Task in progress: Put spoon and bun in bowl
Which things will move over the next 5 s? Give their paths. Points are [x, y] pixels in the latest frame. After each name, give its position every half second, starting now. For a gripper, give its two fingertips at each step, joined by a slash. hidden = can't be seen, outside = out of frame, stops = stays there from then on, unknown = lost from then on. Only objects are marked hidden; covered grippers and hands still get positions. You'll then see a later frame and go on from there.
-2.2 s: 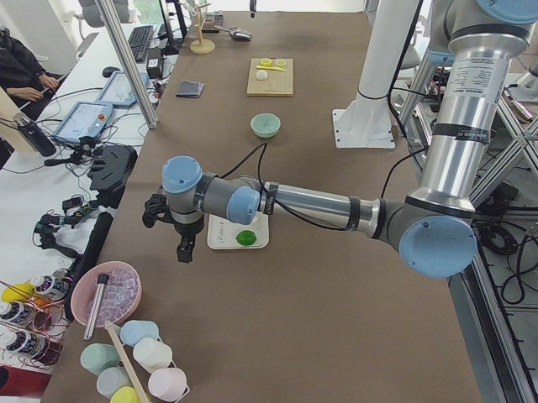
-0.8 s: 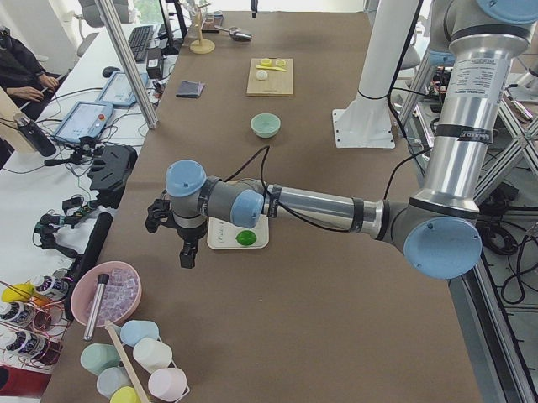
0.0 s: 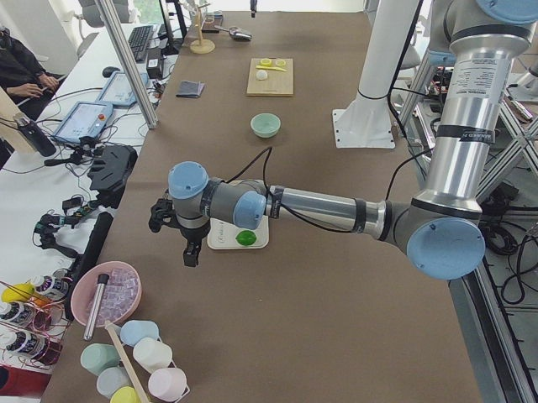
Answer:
white spoon: hidden hidden hidden hidden [245, 214] [245, 214] [245, 214] [245, 214] [244, 211] [236, 179] [227, 142]
robot's left gripper: [195, 260]/[204, 233] [196, 244]/[209, 220] [208, 217]/[222, 197] [220, 205]/[236, 189] [226, 208]/[241, 194] [232, 211]/[244, 200] [233, 213]/[244, 203] [235, 213]/[242, 206] [238, 209]/[240, 207] [234, 188]/[236, 185] [225, 147]/[225, 143]
robot's right gripper: [255, 18]/[257, 13] [254, 21]/[254, 16] [253, 26]/[253, 22] [254, 35]/[253, 30] [254, 36]/[252, 32] [254, 39]/[253, 34] [254, 40]/[253, 35] [254, 41]/[252, 36] [253, 41]/[251, 36] [251, 43]/[250, 38] [252, 57]/[253, 51]

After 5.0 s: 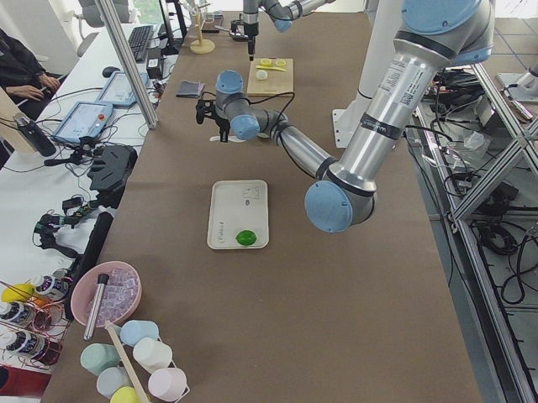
white spoon: [226, 139] [227, 132] [227, 126] [233, 120] [251, 118] [260, 120] [260, 123] [258, 125] stops
white round bun: [261, 75] [261, 75] [261, 75] [259, 75] [252, 74] [249, 75] hidden hidden hidden hidden hidden
robot's left gripper: [224, 144]/[225, 140] [224, 130]/[224, 127] [224, 128]/[224, 125] [230, 121]/[229, 118] [249, 119]/[249, 116] [262, 122]/[261, 119] [261, 123]/[260, 120] [256, 127]/[255, 117] [239, 134]/[240, 118] [225, 147]/[231, 132] [223, 150]/[229, 136]
robot's right gripper: [252, 59]/[254, 53] [262, 75]/[262, 67] [264, 78]/[265, 72] [261, 76]/[261, 73] [255, 76]/[256, 75] [253, 76]/[253, 75] [252, 76]/[253, 75] [252, 77]/[253, 76] [255, 86]/[255, 85] [264, 105]/[264, 104] [270, 116]/[271, 115]

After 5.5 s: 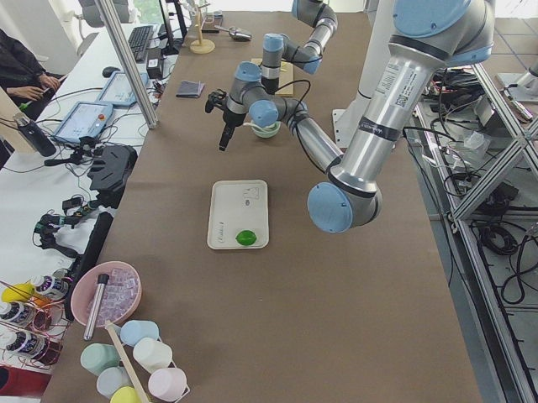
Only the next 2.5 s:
robot's left gripper: [222, 150]/[229, 135] [222, 150]/[229, 136] [214, 168]/[221, 153] [205, 213]/[216, 194] [226, 272]/[235, 246] [248, 298]/[253, 268]
robot's right gripper: [267, 120]/[269, 115] [261, 100]/[265, 91] [260, 68]/[260, 58] [257, 39]/[257, 30] [263, 21]/[263, 13] [267, 13]/[267, 7]

